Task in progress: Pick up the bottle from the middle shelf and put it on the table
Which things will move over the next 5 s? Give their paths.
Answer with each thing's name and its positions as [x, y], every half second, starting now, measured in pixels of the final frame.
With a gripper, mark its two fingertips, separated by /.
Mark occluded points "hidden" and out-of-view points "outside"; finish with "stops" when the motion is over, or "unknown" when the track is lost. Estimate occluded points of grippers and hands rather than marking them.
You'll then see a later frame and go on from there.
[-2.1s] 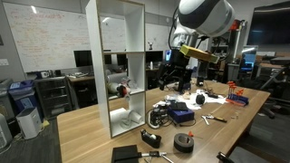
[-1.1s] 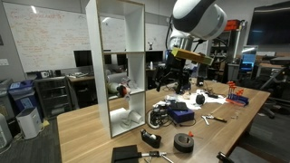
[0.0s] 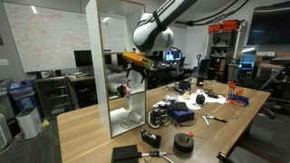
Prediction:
white spray bottle with yellow label: [117, 89] [117, 89] [117, 89] [117, 89] [117, 89] [117, 89] [119, 88] [123, 88] [127, 87] [130, 86] [132, 86]
red artificial rose with green leaves: [118, 90] [118, 90] [118, 90] [118, 90] [118, 90] [118, 90] [121, 91] [126, 91] [131, 90] [135, 91] [134, 92]
gripper: [141, 83]/[128, 77] [143, 82]/[133, 76] [139, 86]/[129, 81] [135, 92]/[126, 86] [132, 94]/[123, 89] [127, 93]/[124, 91] [132, 91]/[132, 90] [144, 87]/[144, 87] [149, 87]/[143, 86] [150, 85]/[140, 83] [142, 83]/[131, 82]

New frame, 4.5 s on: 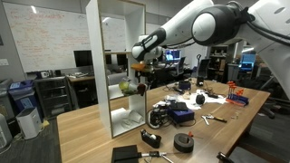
white spray bottle with yellow label: [130, 86] [132, 86] [132, 86] [132, 86] [131, 86] [132, 86] [131, 86] [129, 86] [128, 86] [127, 86] [137, 90]
red artificial rose with green leaves: [135, 91] [134, 92] [134, 91] [134, 91] [134, 92] [134, 92] [134, 93] [135, 98] [135, 113] [134, 127] [134, 130]
gripper: [150, 85]/[140, 83] [143, 83]/[131, 82] [138, 82]/[125, 83] [140, 82]/[129, 85] [140, 85]/[131, 90] [139, 87]/[133, 93] [139, 89]/[136, 91] [139, 89]/[137, 91] [138, 87]/[135, 89] [136, 84]/[132, 86] [139, 80]/[136, 82]

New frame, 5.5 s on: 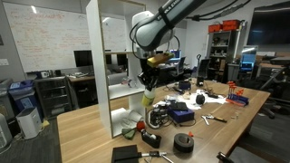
white spray bottle with yellow label: [149, 95] [163, 114] [173, 128] [180, 138] [183, 145] [186, 149] [189, 151] stops
gripper: [154, 87]/[150, 89] [167, 105]/[163, 107] [178, 120]/[173, 122] [185, 128]/[180, 131] [188, 134]/[183, 136] [190, 139]/[185, 141] [194, 141]/[189, 142] [198, 137]/[185, 141] [196, 133]/[183, 136] [188, 116]/[177, 119] [188, 92]/[176, 96]

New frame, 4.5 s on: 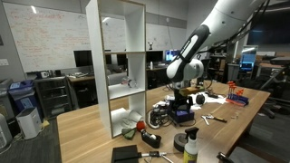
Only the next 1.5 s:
gripper: [188, 114]/[176, 118] [189, 90]/[176, 95] [191, 75]/[177, 81] [188, 76]/[173, 80]

